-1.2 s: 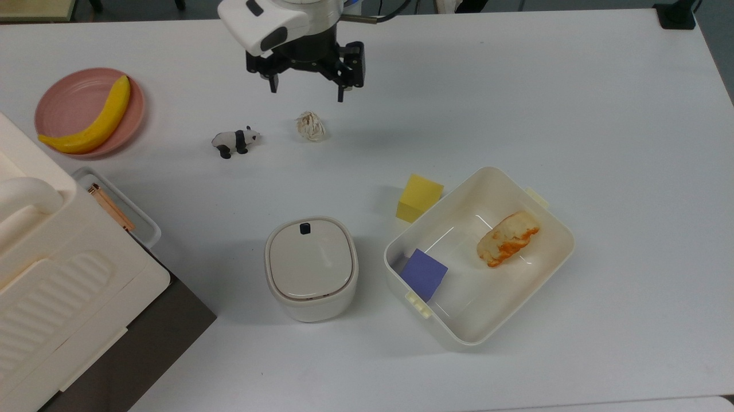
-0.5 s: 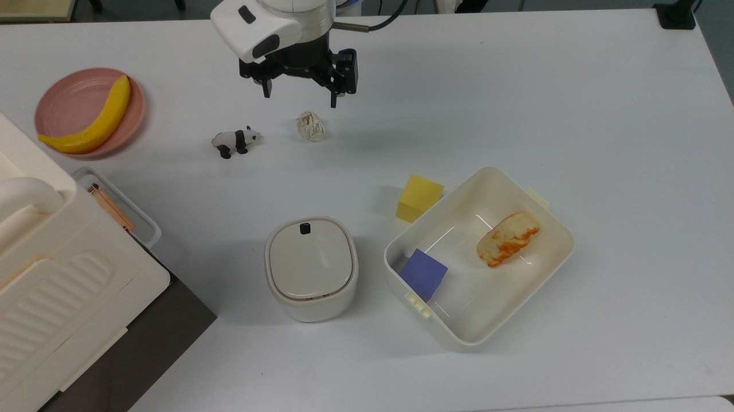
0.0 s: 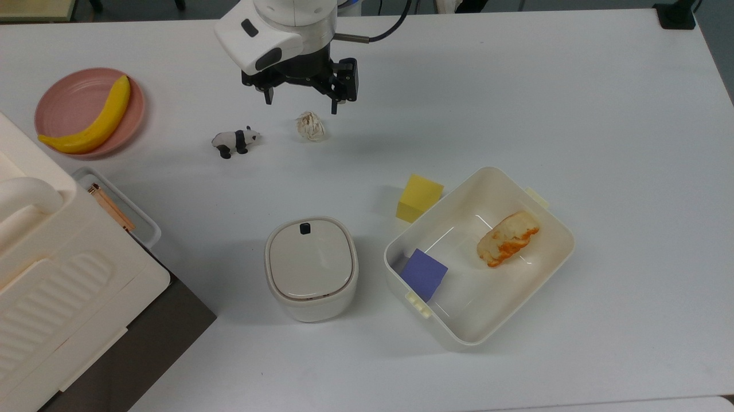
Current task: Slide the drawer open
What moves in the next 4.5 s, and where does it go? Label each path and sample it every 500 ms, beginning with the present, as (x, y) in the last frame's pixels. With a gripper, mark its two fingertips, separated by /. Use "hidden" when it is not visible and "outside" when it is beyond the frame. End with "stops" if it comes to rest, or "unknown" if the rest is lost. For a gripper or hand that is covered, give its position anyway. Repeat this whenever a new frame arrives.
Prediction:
wooden drawer with white handle: (55, 264) (55, 264) (55, 264) (55, 264) (55, 264) (55, 264) (58, 262) (80, 243) (123, 206) (140, 192)
gripper: (272, 100)/(332, 109) (262, 102)/(323, 106) (208, 100)/(269, 95) (161, 137)/(217, 132) (134, 187)/(189, 183) (112, 211)/(159, 207) (126, 214)/(139, 212) (146, 198)/(157, 195) (194, 151)/(202, 148) (200, 143)/(237, 130)

